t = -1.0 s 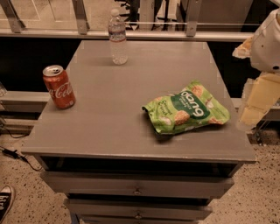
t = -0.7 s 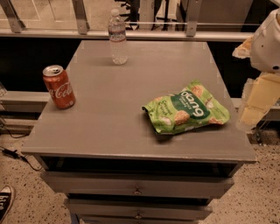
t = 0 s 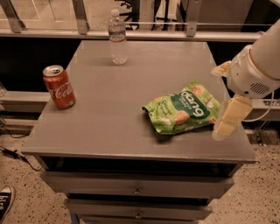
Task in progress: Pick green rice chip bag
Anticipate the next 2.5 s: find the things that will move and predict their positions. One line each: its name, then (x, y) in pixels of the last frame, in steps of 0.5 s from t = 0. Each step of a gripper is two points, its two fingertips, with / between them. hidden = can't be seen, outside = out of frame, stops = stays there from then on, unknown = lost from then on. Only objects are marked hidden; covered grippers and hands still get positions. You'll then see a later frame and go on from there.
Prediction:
green rice chip bag: (185, 109) (185, 110) (185, 111) (185, 110) (185, 106) (184, 102)
robot gripper: (213, 72)/(217, 138) (199, 80)/(202, 133) (185, 88)/(187, 129) (175, 93)/(176, 123) (174, 90)/(175, 114) (173, 87)/(174, 105)

